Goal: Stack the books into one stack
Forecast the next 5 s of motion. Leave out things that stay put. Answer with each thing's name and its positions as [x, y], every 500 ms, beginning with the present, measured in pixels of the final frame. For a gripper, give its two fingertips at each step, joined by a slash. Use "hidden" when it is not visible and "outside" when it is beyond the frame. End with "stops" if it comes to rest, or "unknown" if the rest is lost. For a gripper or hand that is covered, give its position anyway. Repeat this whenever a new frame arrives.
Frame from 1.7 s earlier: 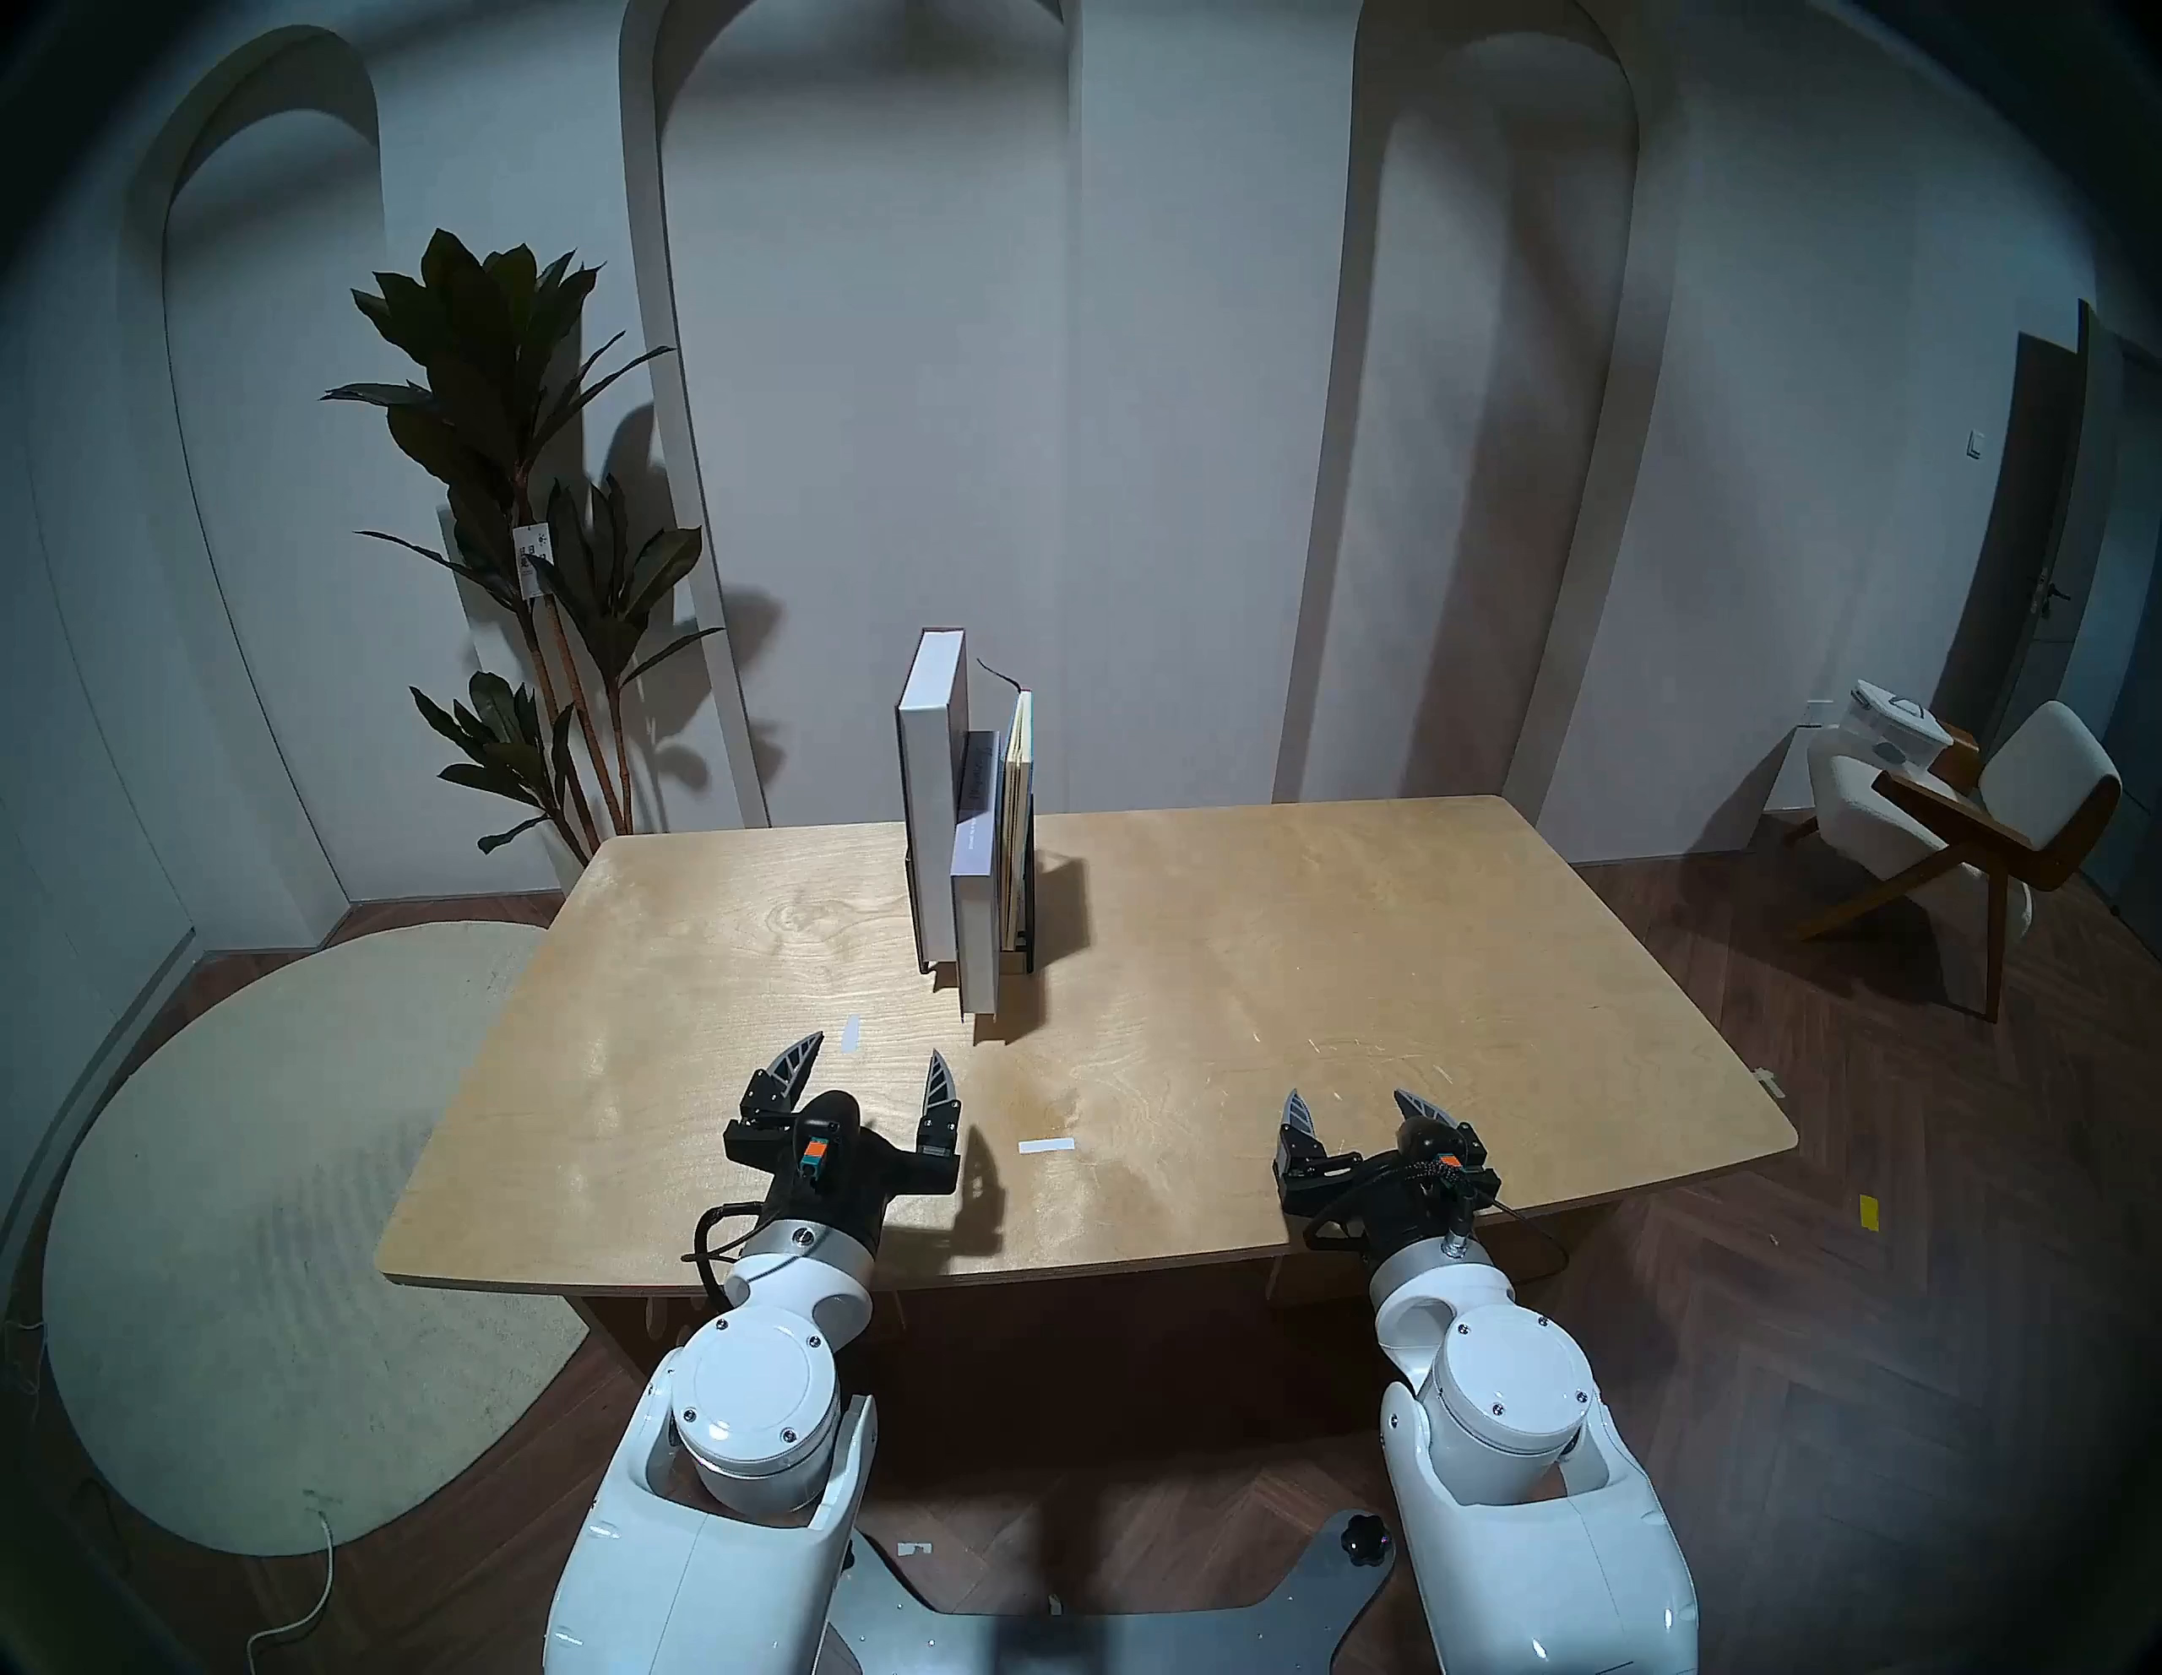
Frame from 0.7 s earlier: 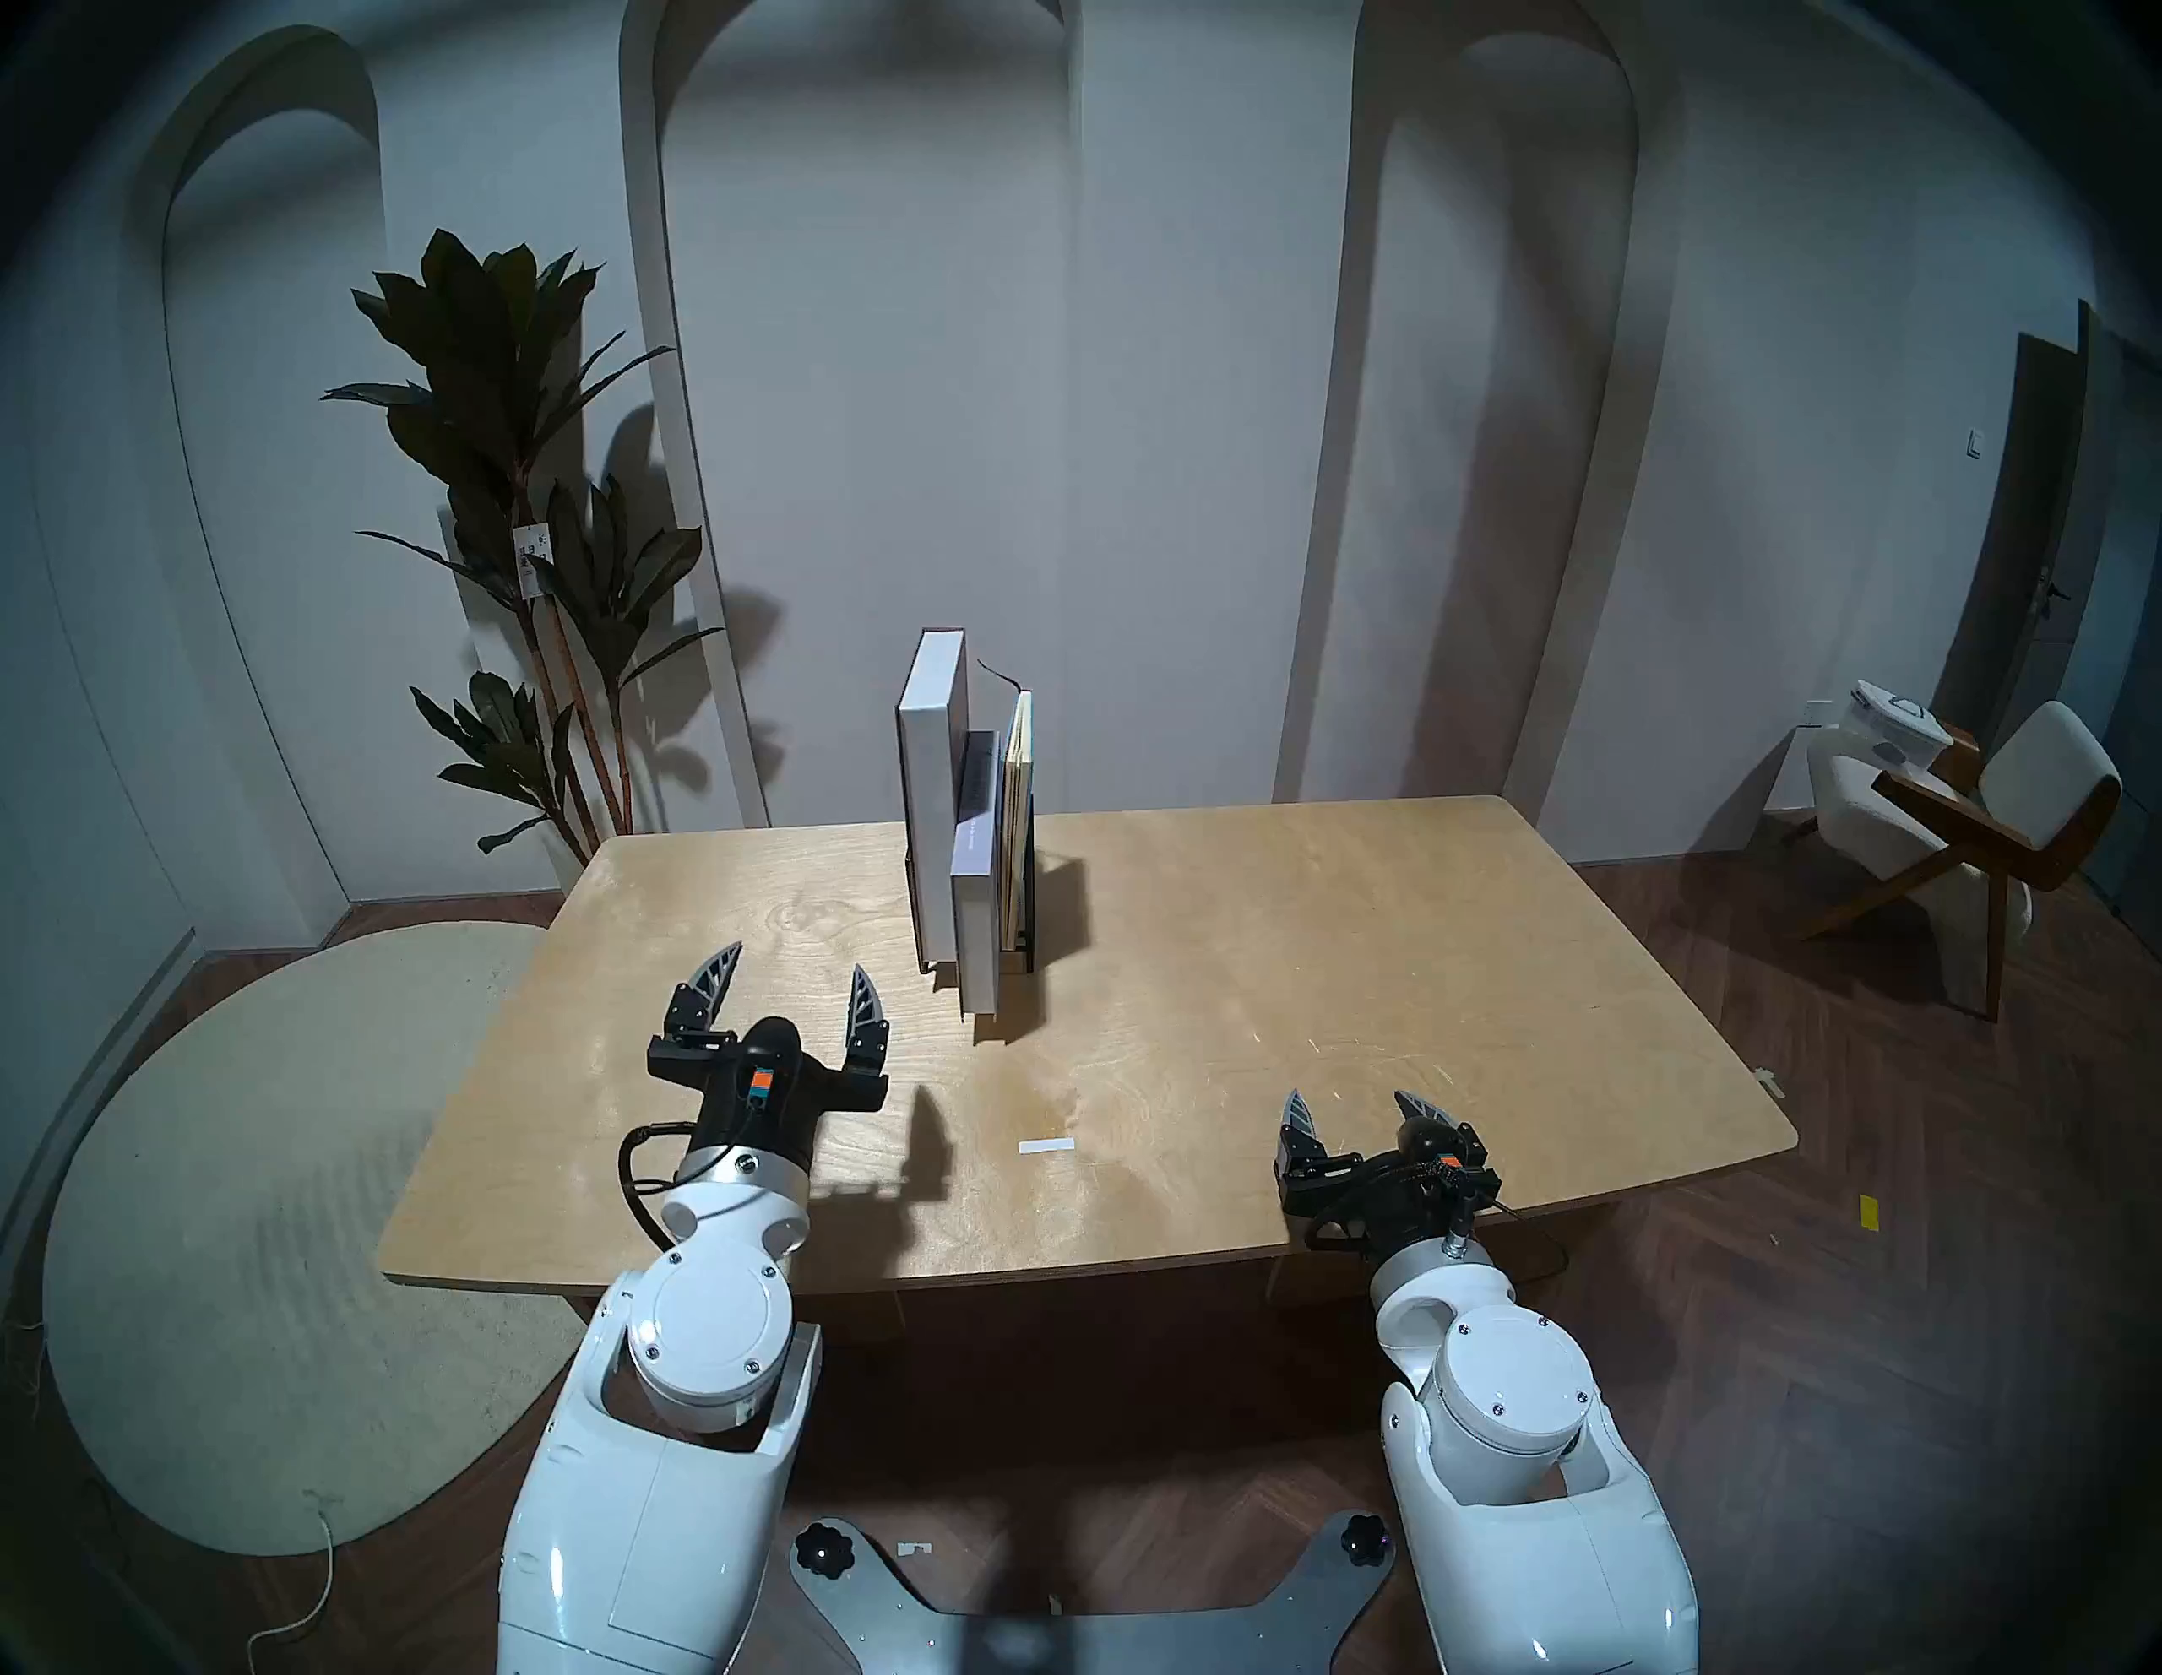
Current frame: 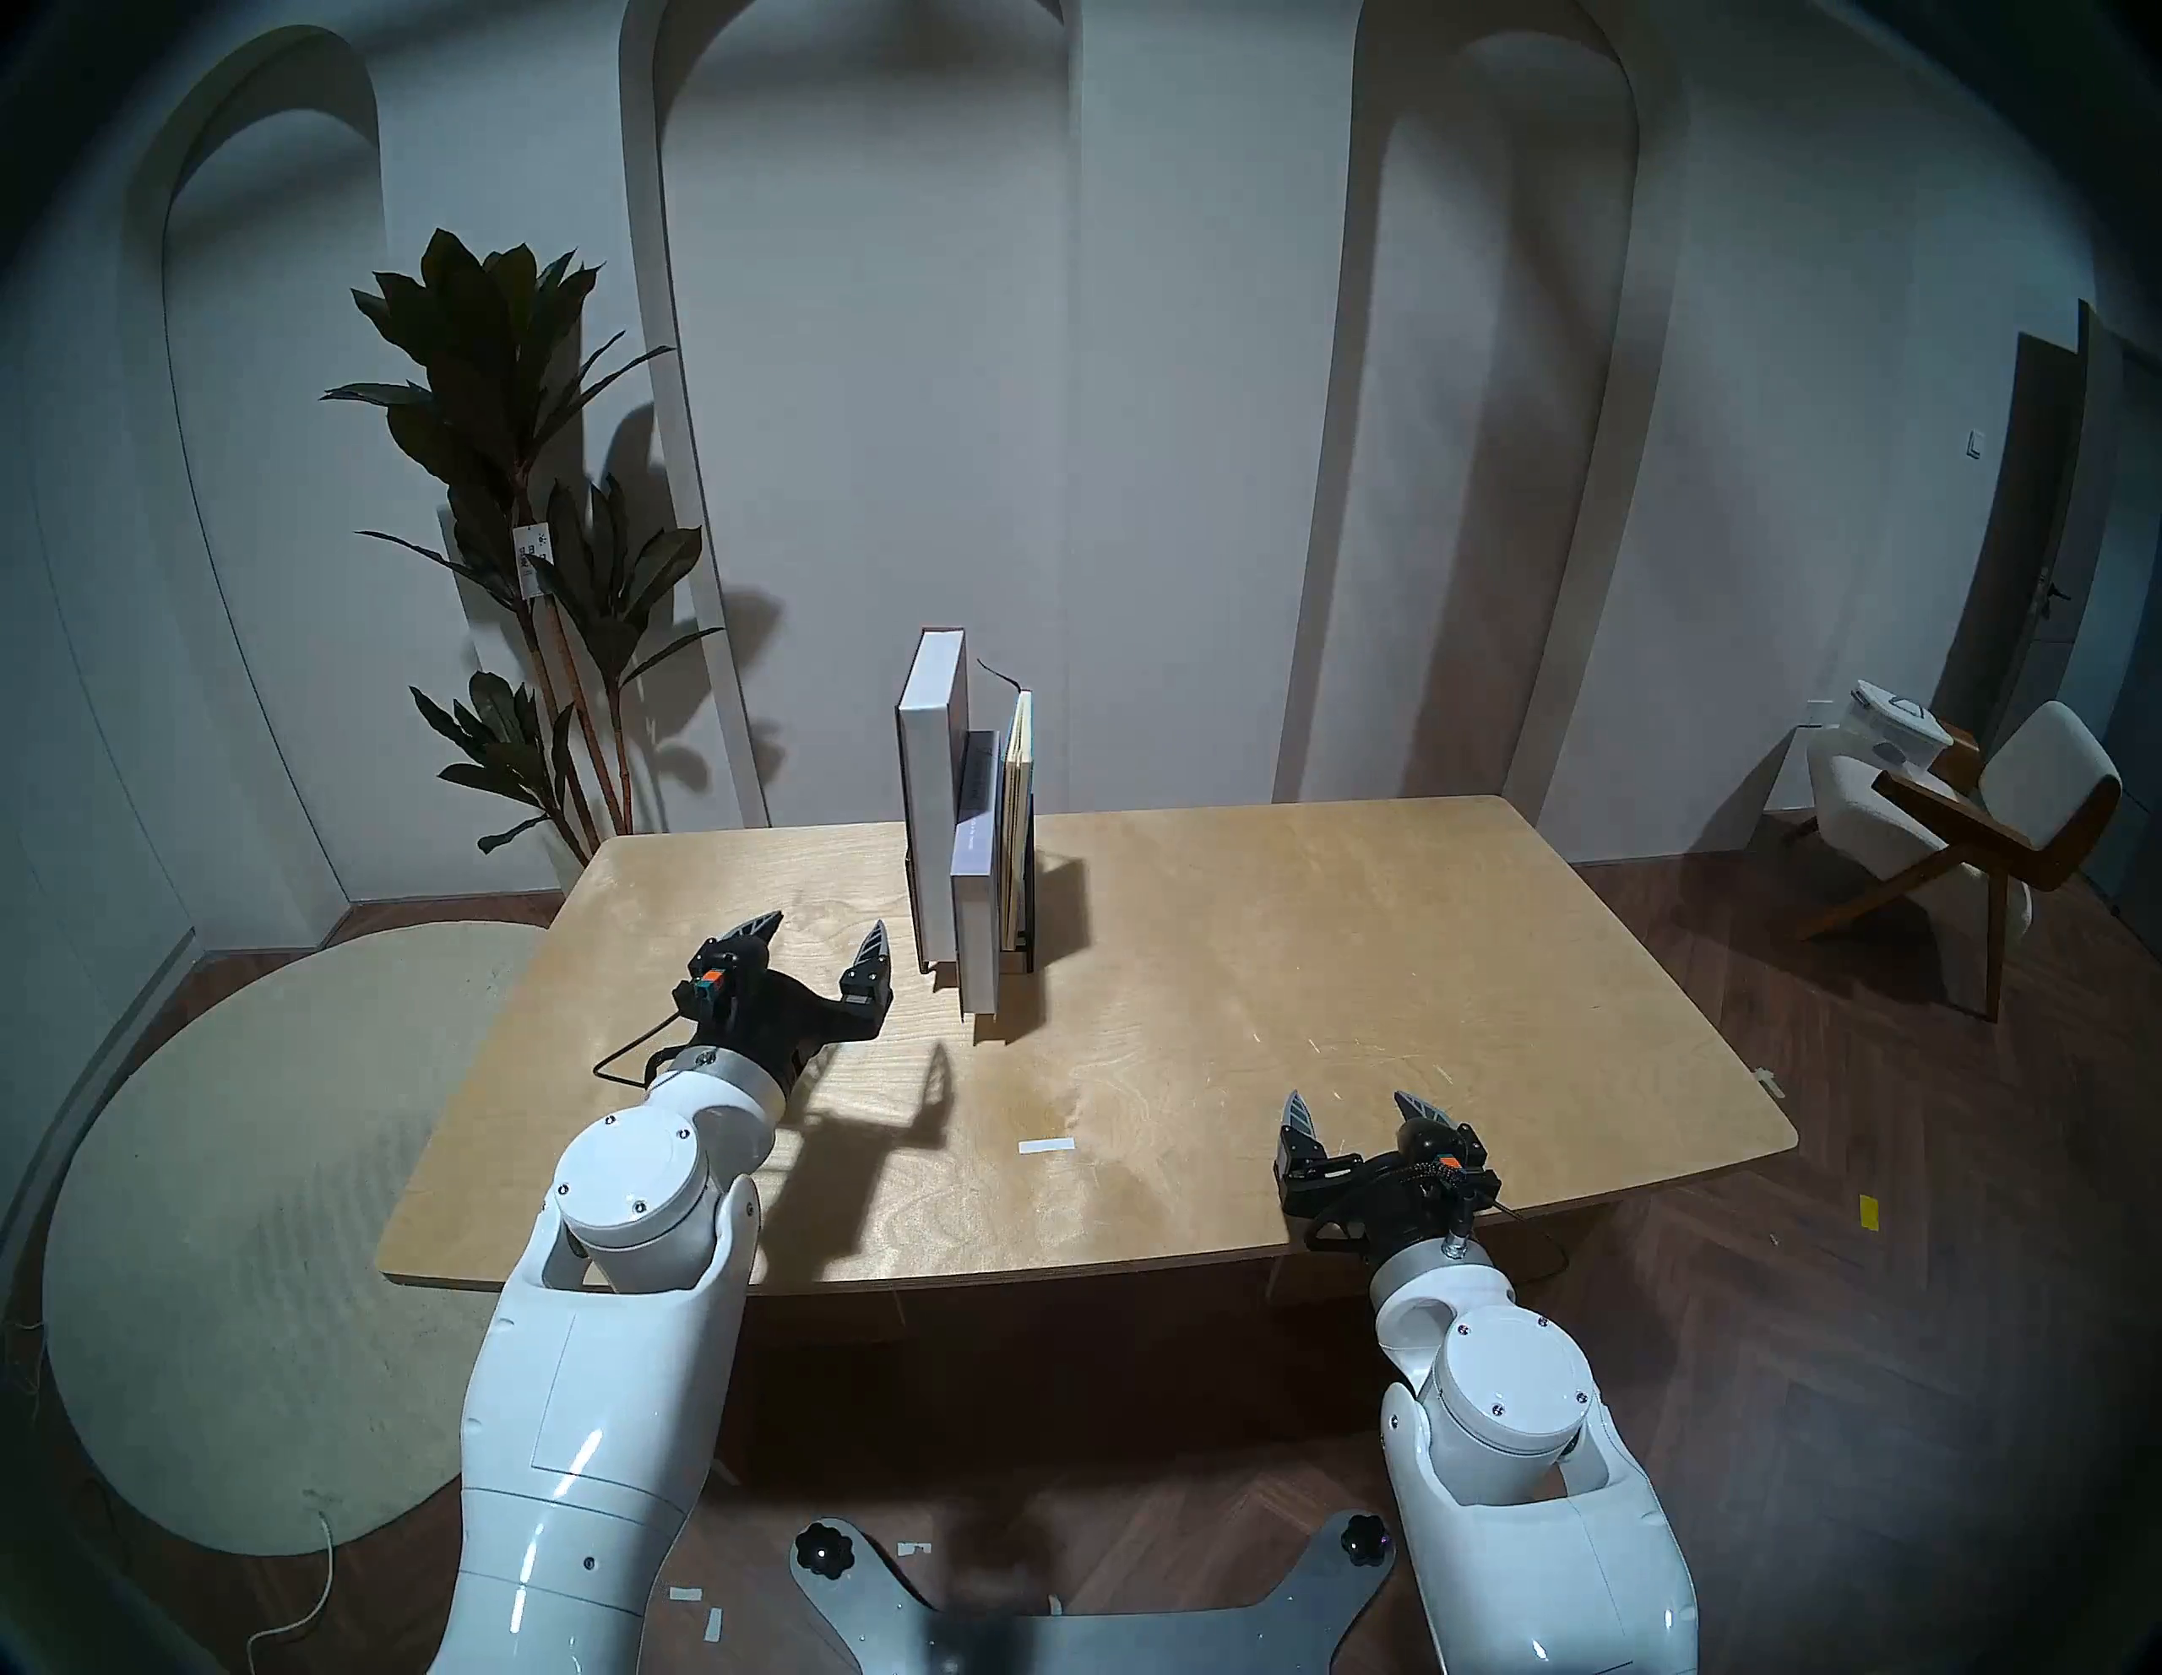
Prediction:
brown hardcover book: [936, 797] [936, 797] [936, 797] [936, 797] [936, 797] [936, 797] [936, 797] [937, 796] [942, 794] [950, 769] [953, 723]
robot's left gripper: [782, 917]/[877, 927] [783, 877]/[870, 879] [803, 850]/[885, 847] [865, 805]/[952, 811] [867, 812]/[955, 810] [873, 800]/[959, 801] [880, 761]/[968, 766] [906, 756]/[990, 755] [923, 747]/[1005, 747] [927, 733]/[960, 735] [934, 677]/[970, 682]

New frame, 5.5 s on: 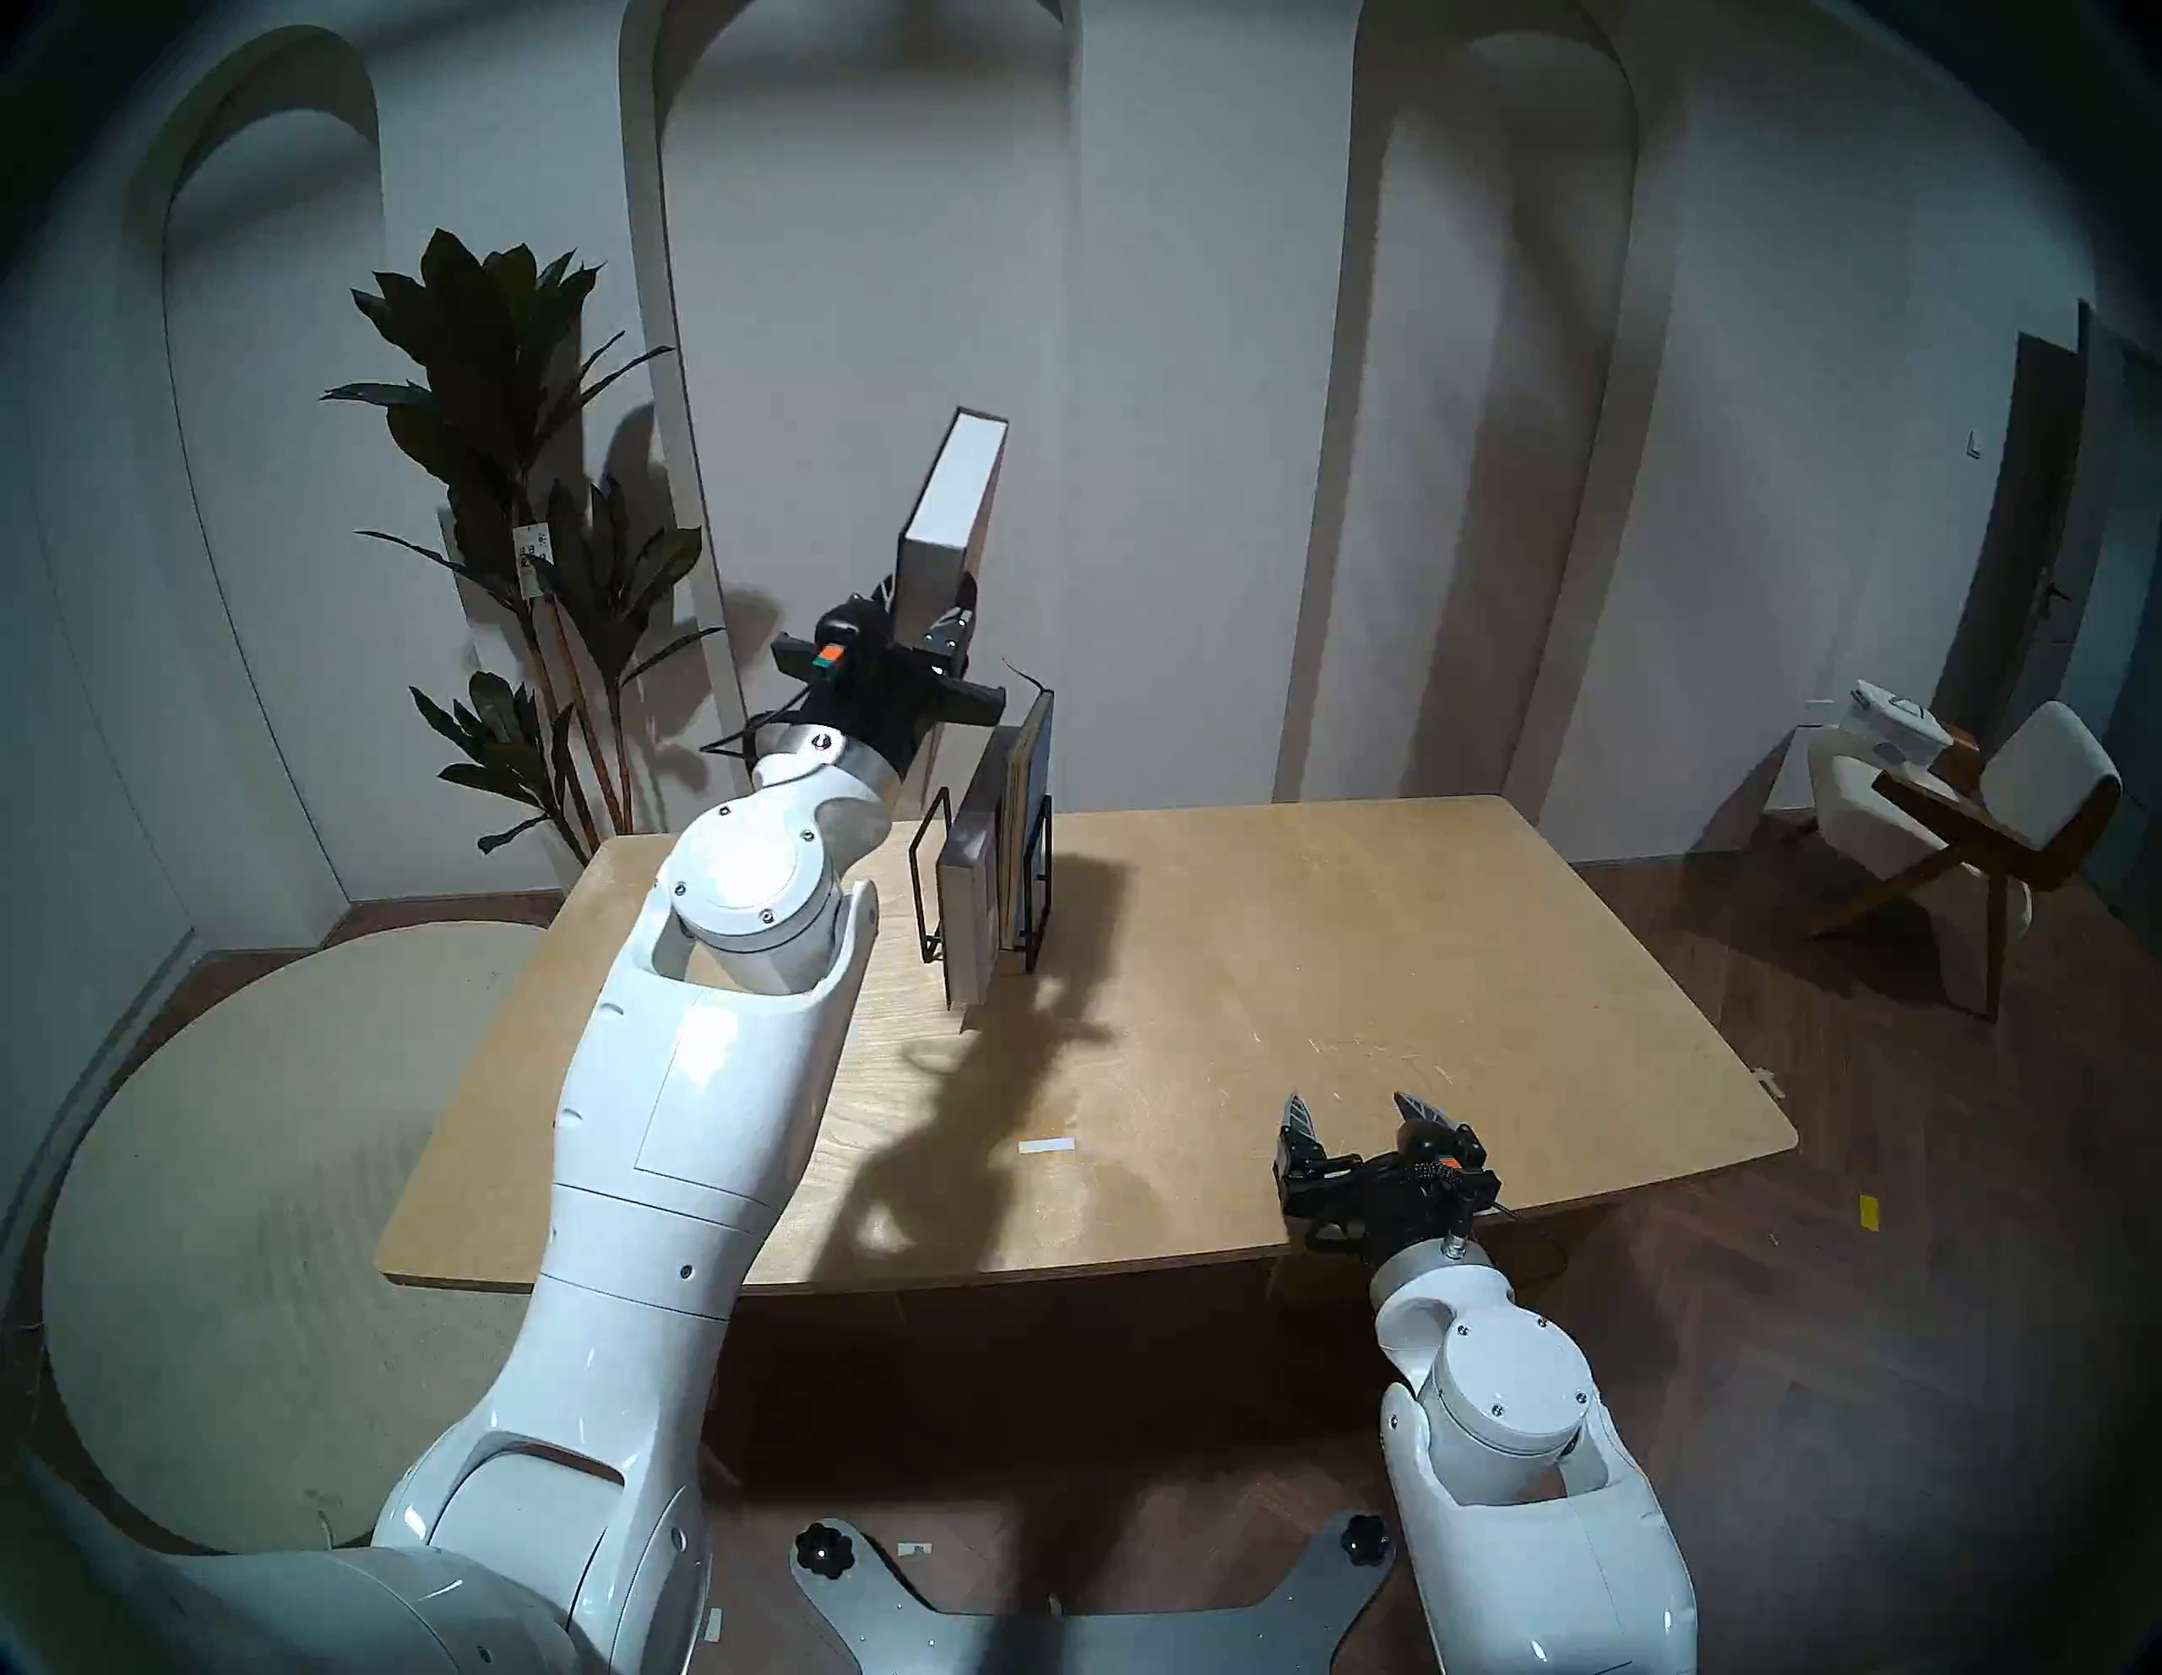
brown hardcover book: [942, 588] [953, 493] [899, 496] [829, 573] [742, 696] [676, 793] [654, 888] [689, 971] [725, 1008] [747, 1018] [751, 1018]
robot's left gripper: [927, 572]/[968, 582] [926, 502]/[974, 524] [873, 515]/[926, 548] [901, 660]/[938, 698] [807, 756]/[831, 785] [764, 852]/[778, 881] [738, 939]/[747, 968] [774, 1004]/[783, 1034] [798, 1056]/[800, 1088] [796, 1051]/[797, 1085] [823, 1073]/[817, 1106]

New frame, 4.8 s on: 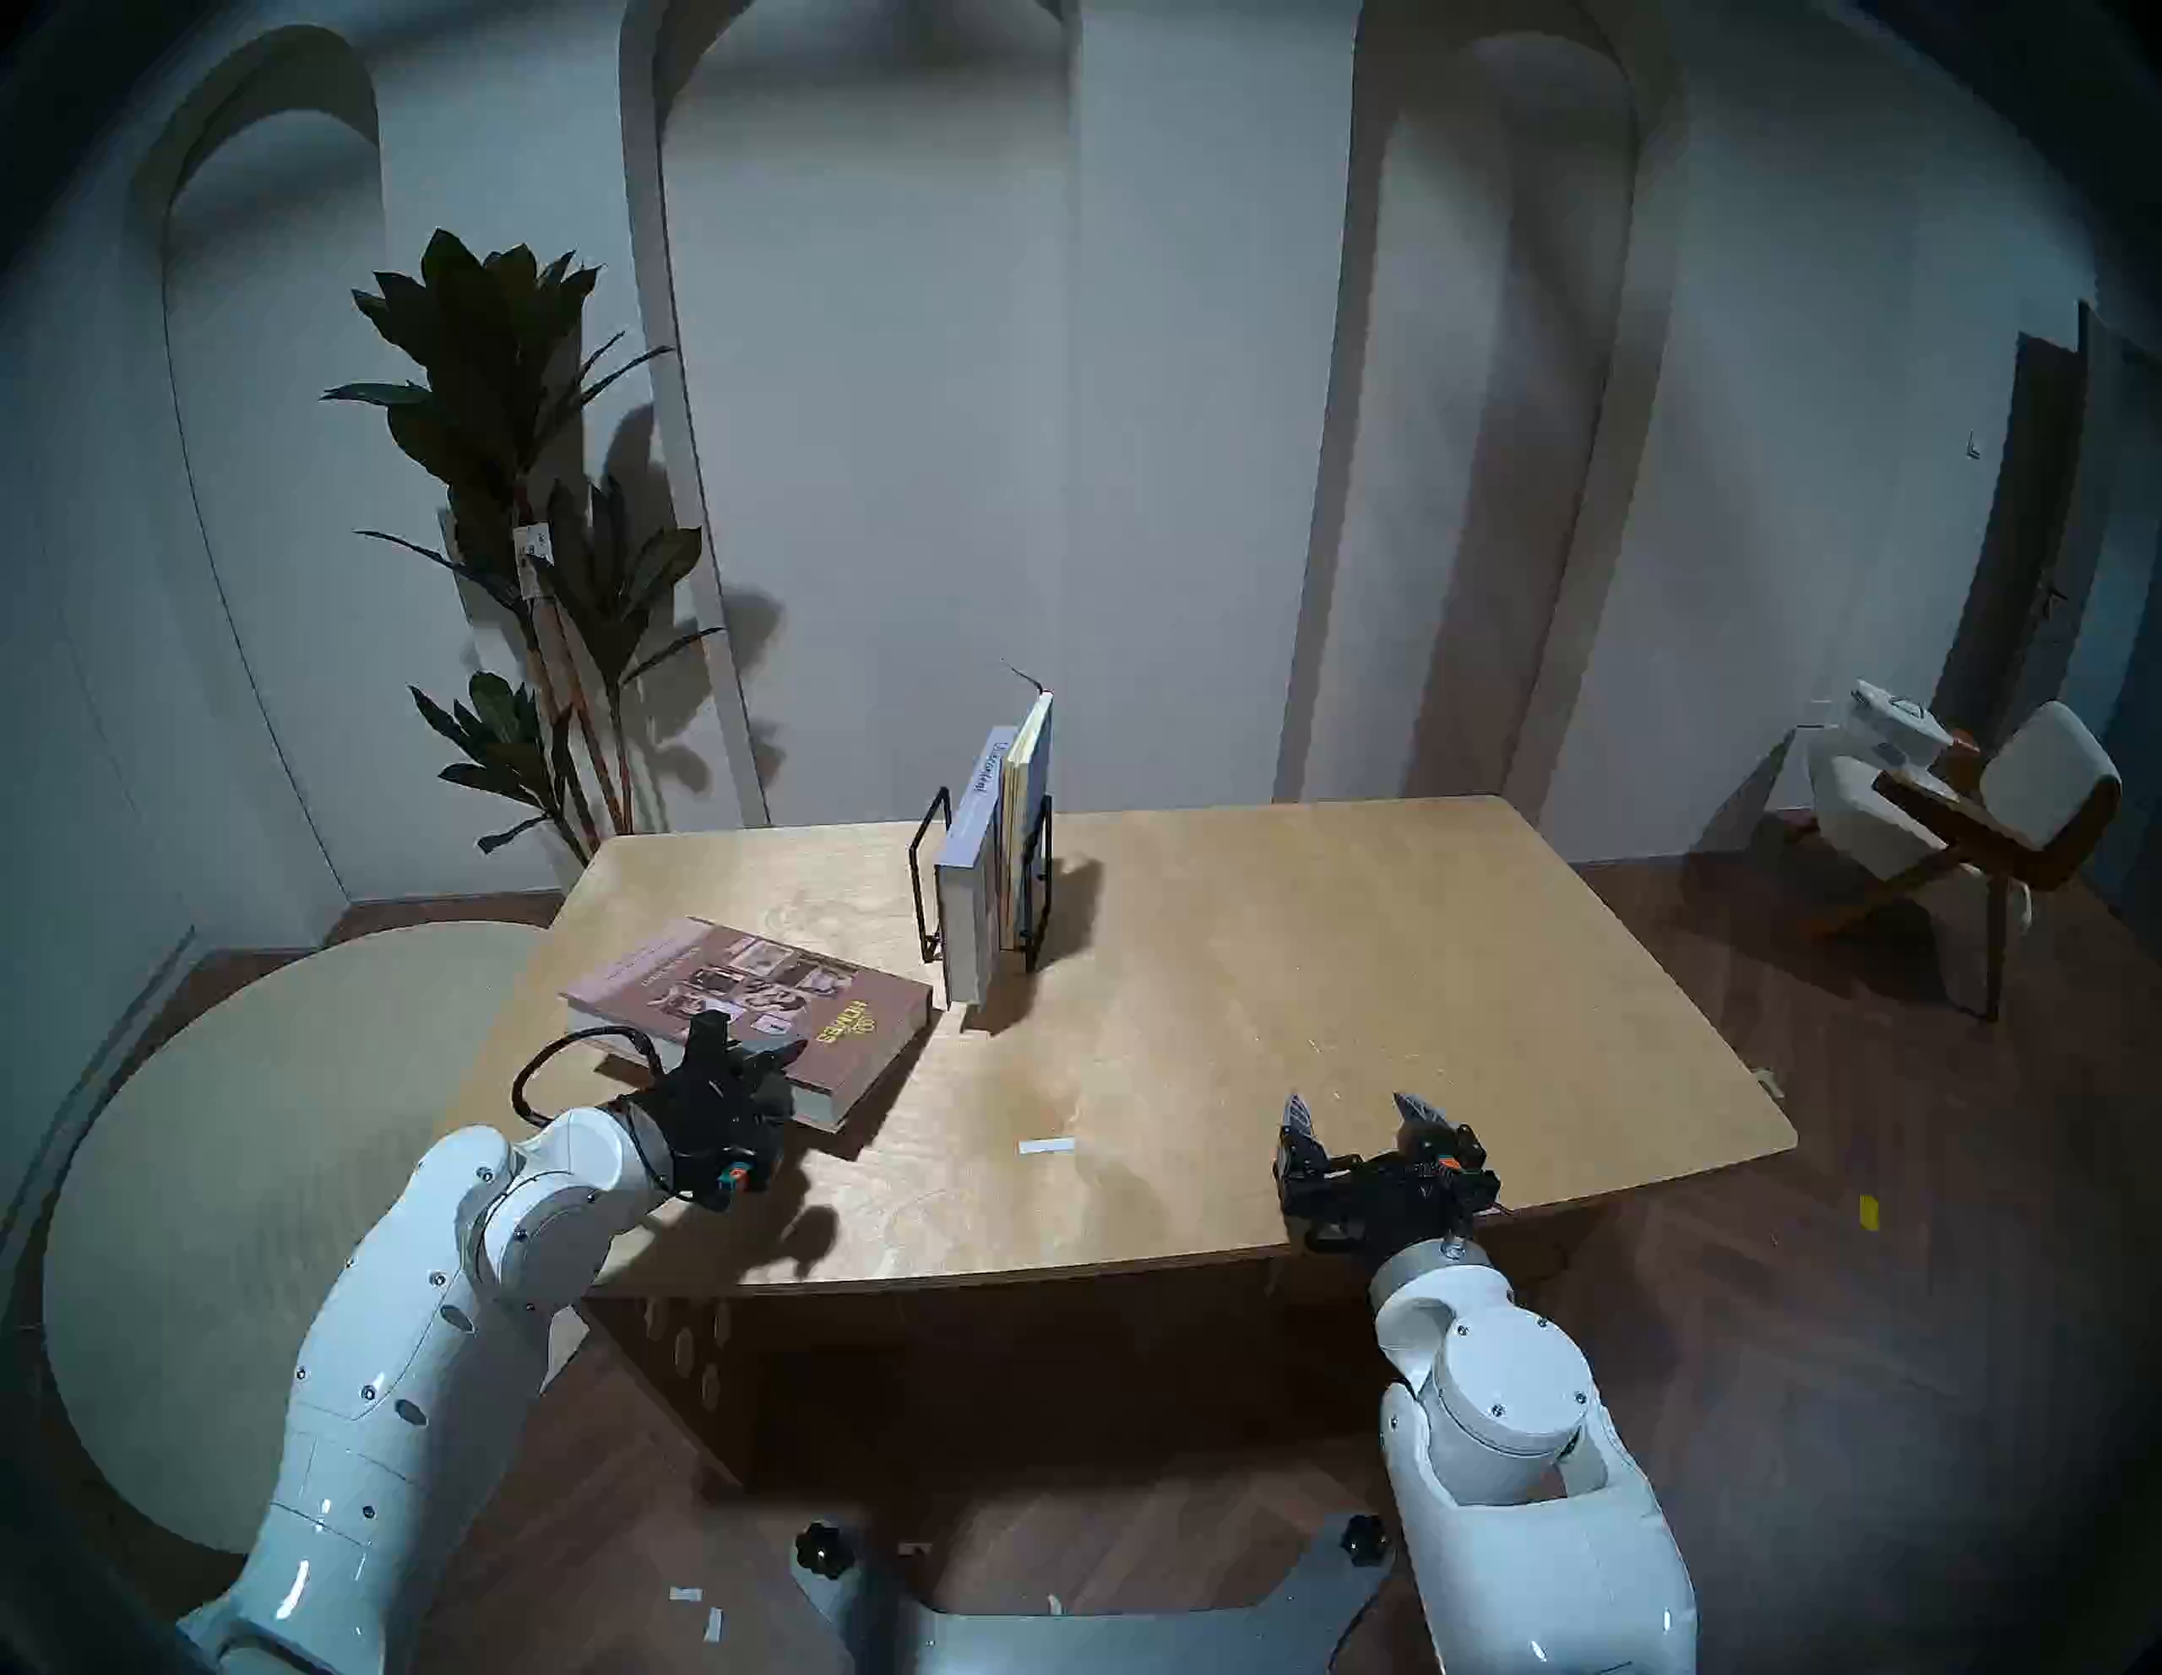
brown hardcover book: [753, 1020] [748, 1016] [747, 1023] [768, 1058] [788, 1047] [795, 1047] [795, 1055] [792, 1068] stops
robot's left gripper: [803, 1054]/[802, 1088] [808, 1037]/[771, 1120] [794, 1024]/[735, 1099] [851, 1080]/[791, 1156] [889, 1068]/[825, 1132] [907, 1049]/[843, 1114] [939, 1046]/[881, 1123] [955, 920]/[935, 1034] [805, 713]/[853, 816] [721, 689]/[795, 771] [692, 699]/[775, 773]
robot's right gripper: [1387, 1093]/[1290, 1093] [1387, 1093]/[1290, 1093] [1387, 1093]/[1290, 1093] [1387, 1093]/[1290, 1093] [1387, 1093]/[1290, 1093] [1387, 1093]/[1290, 1094] [1387, 1093]/[1290, 1093] [1387, 1093]/[1290, 1093] [1383, 1092]/[1286, 1092] [1313, 1021]/[1211, 1043] [1203, 972]/[1105, 1010]

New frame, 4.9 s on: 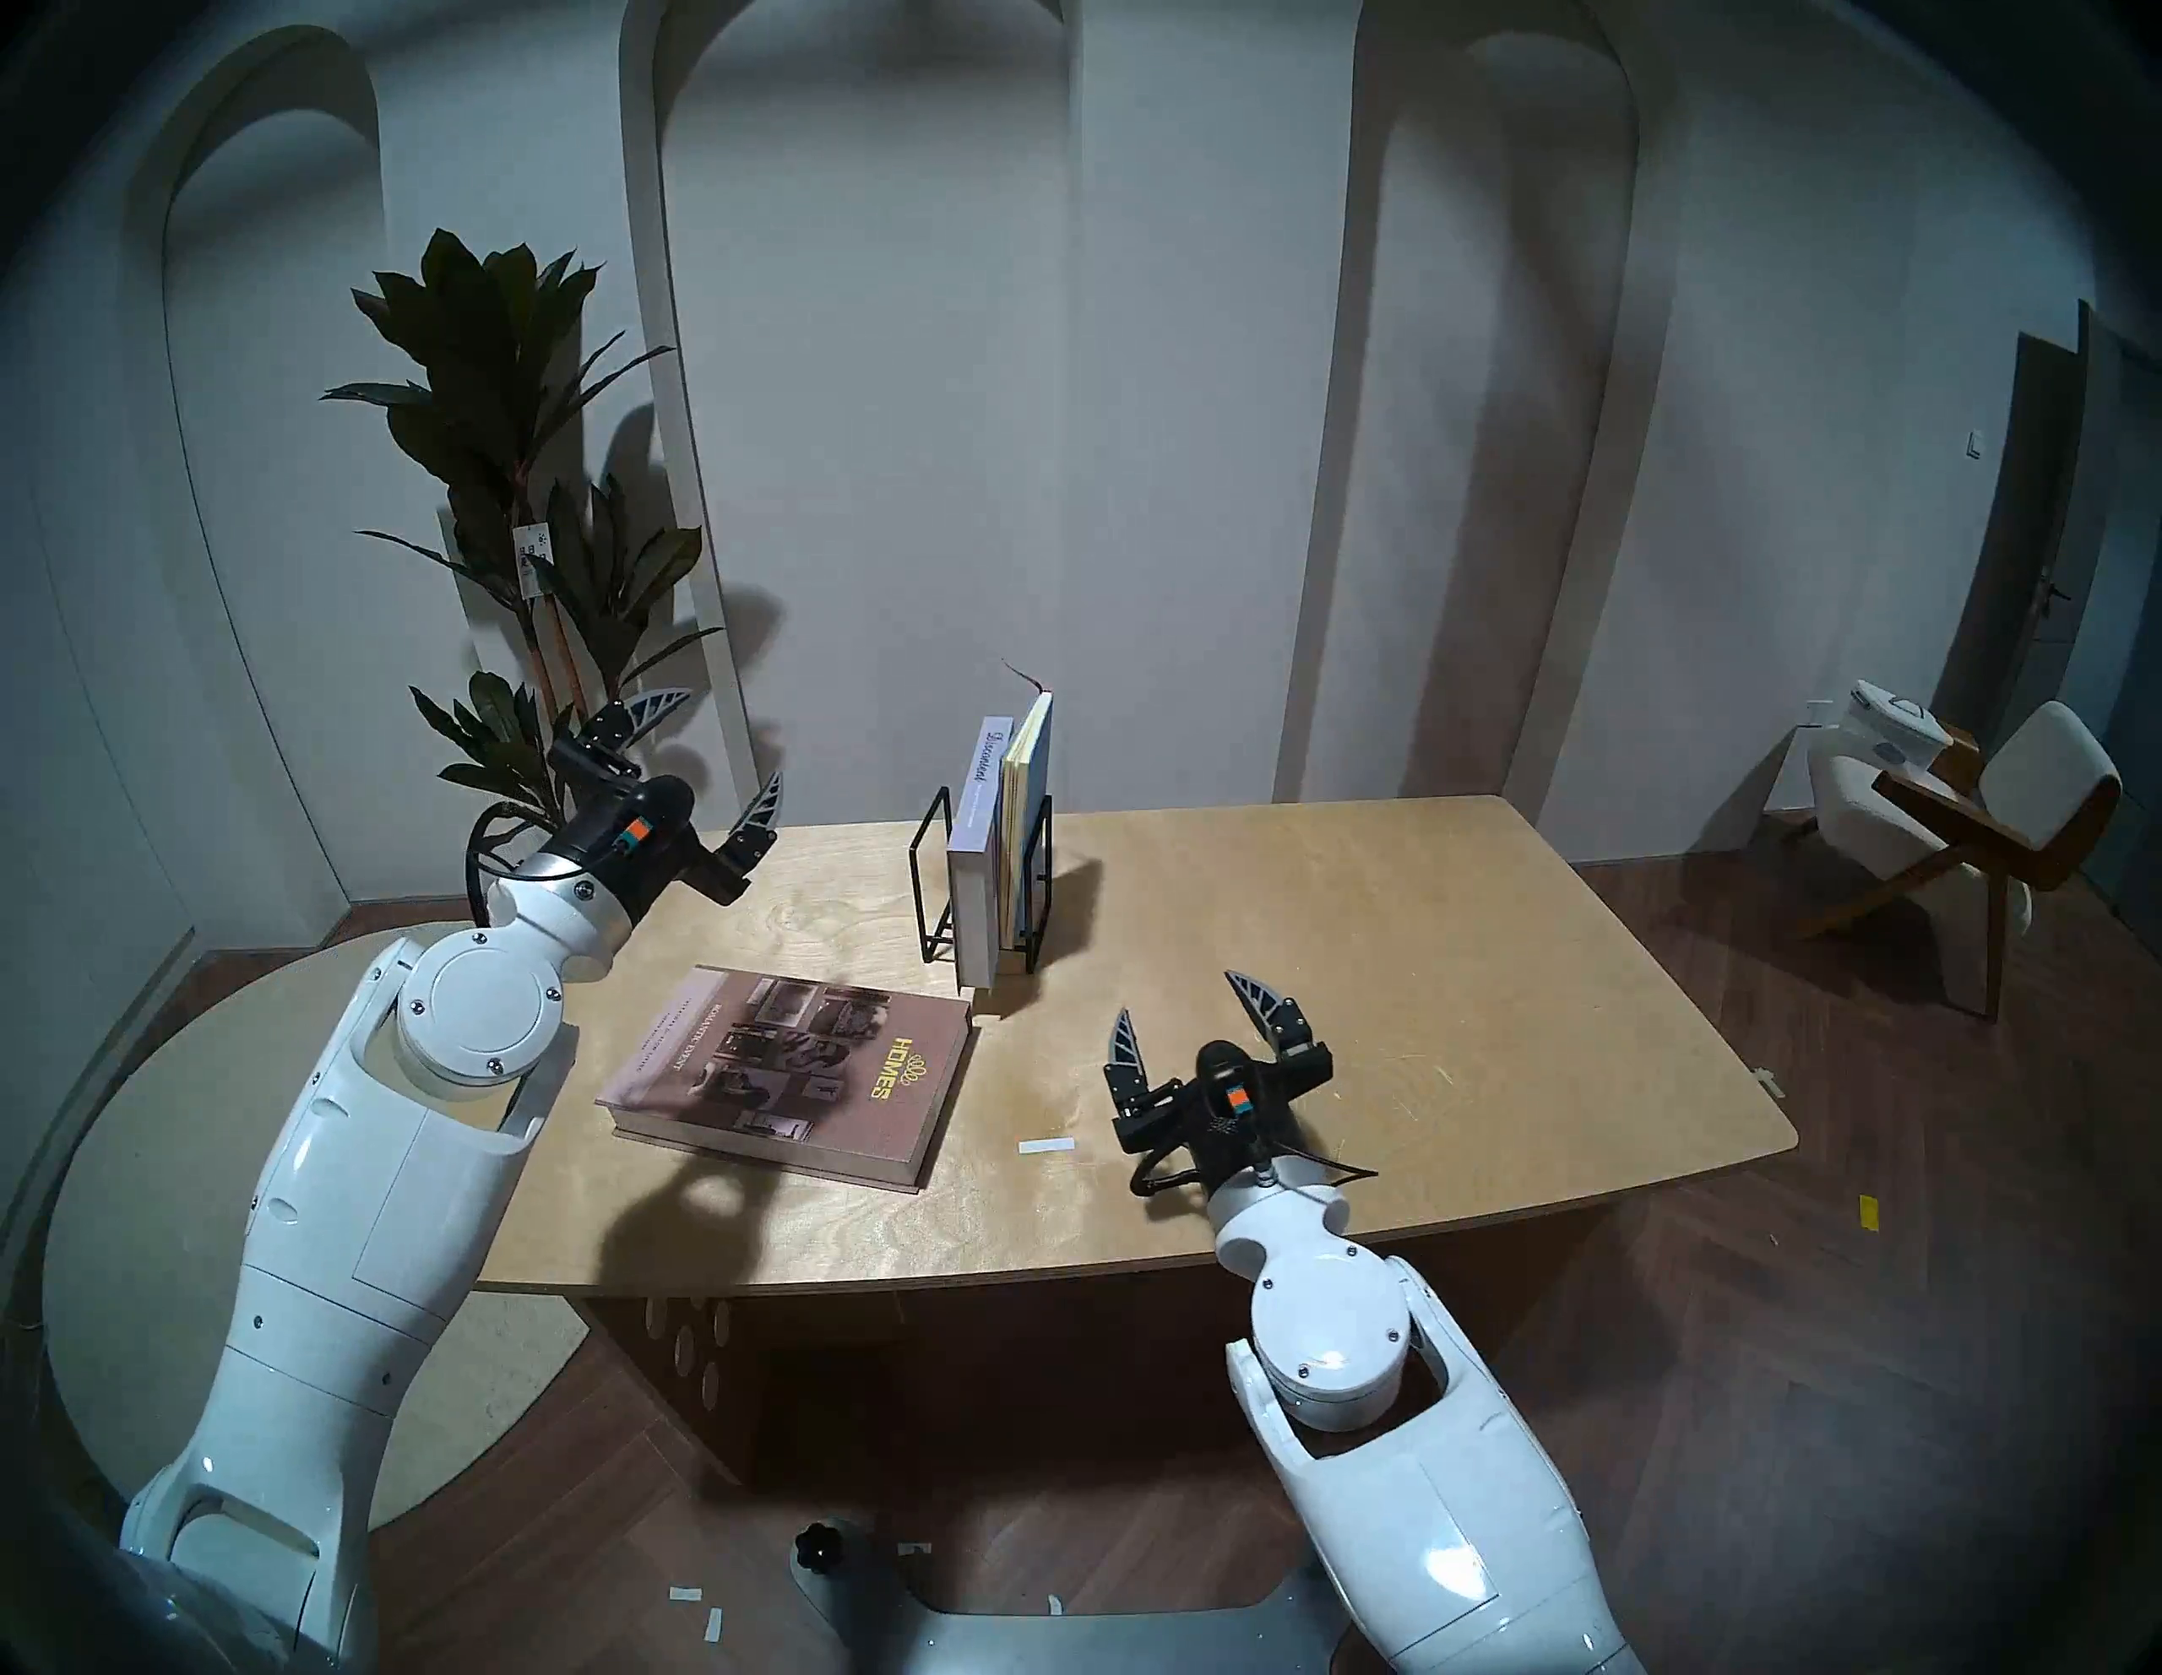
lavender book: [980, 848] [980, 848] [980, 848] [980, 848] [980, 848] [980, 848] [993, 848] [1018, 842] [1020, 797] [1015, 742] [1011, 686]
thin yellow-edged book: [1027, 821] [1027, 821] [1027, 821] [1027, 821] [1027, 821] [1027, 821] [1030, 821] [1049, 818] [1058, 816] stops
robot's left gripper: [694, 696]/[776, 771] [684, 698]/[769, 770] [676, 698]/[763, 768] [670, 700]/[757, 768] [665, 700]/[752, 768] [660, 699]/[748, 766] stops
robot's right gripper: [1227, 974]/[1128, 1009] [1149, 937]/[1050, 973] [1085, 899]/[987, 932] [1028, 876]/[931, 905] [996, 865]/[901, 886] [991, 884]/[899, 894] [1015, 894]/[925, 892] [1021, 891]/[988, 887] [1043, 886]/[1016, 883] [1044, 832]/[1016, 828] [1023, 771]/[994, 767]

